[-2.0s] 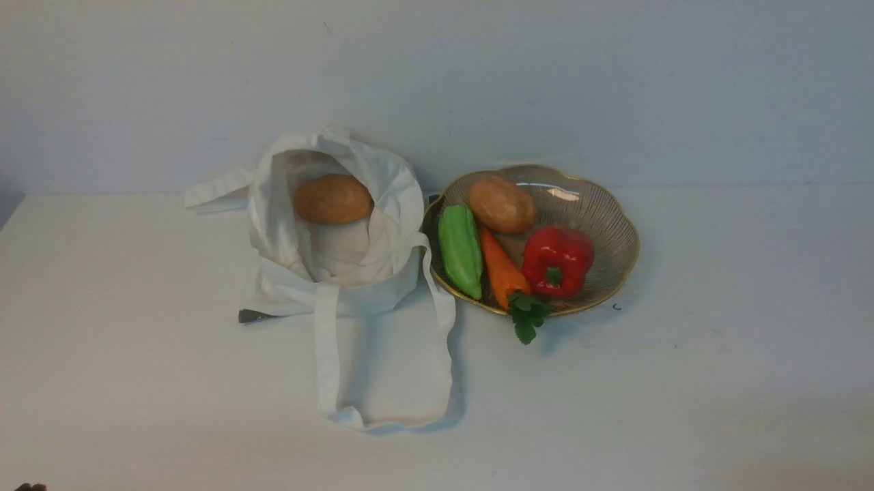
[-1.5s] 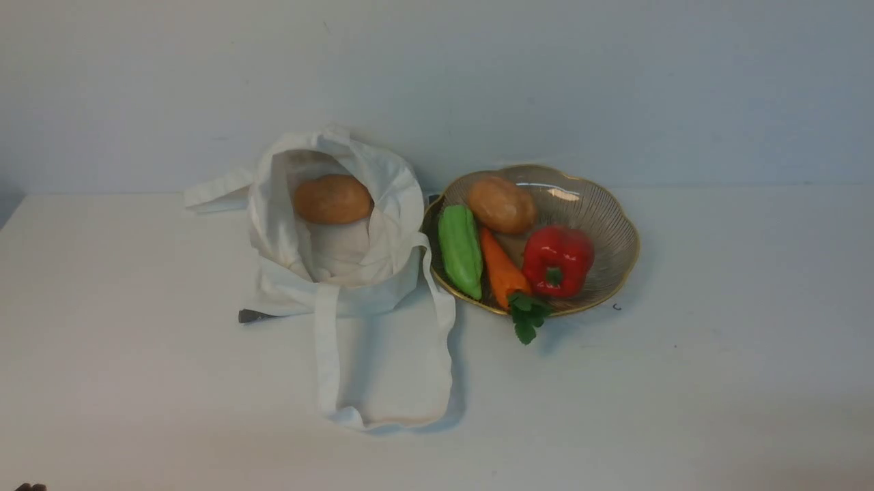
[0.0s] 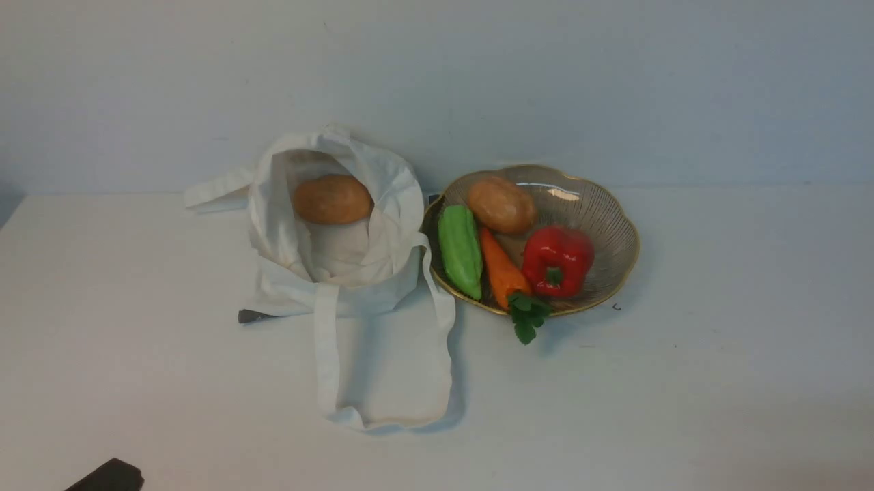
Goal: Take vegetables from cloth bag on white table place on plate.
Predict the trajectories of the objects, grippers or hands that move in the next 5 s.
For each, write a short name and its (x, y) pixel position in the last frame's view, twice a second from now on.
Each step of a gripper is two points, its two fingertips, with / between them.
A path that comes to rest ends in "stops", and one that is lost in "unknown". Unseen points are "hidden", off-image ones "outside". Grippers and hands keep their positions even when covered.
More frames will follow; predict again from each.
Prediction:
brown potato: (332, 199) (332, 199) (332, 199) (332, 199) (332, 199) (332, 199) (332, 199) (332, 207) (343, 224) (477, 212) (503, 223)
robot's left gripper: (126, 475)/(126, 475) outside (212, 406)/(218, 405) (311, 241)/(350, 231) (325, 218)/(346, 190) (321, 220)/(343, 182) (322, 223)/(333, 179) (320, 217)/(346, 184) (286, 226)/(338, 216) (470, 173)/(527, 176) (491, 202)/(538, 212)

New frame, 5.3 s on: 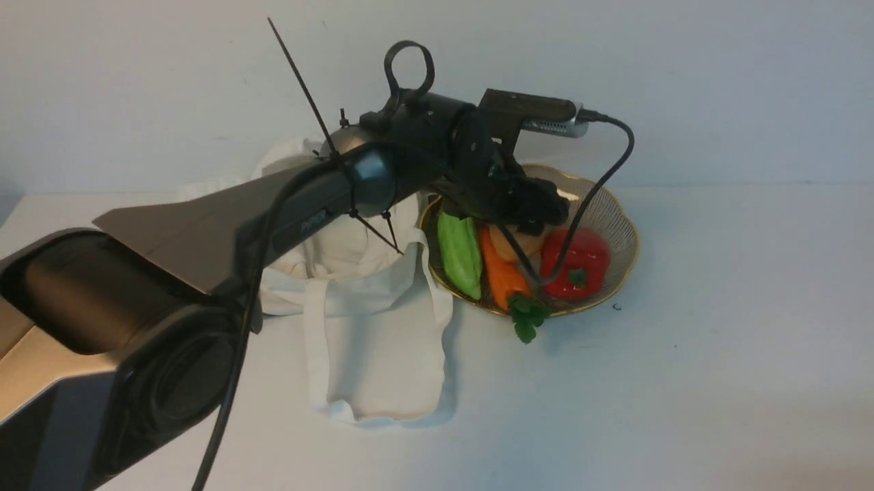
robot's left gripper: (494, 212)/(538, 222) (499, 170)/(558, 178) (429, 56)/(437, 59) (169, 289)/(169, 289) (103, 443)/(103, 443) (105, 444)/(105, 444) (124, 473)/(124, 473) outside outside stops

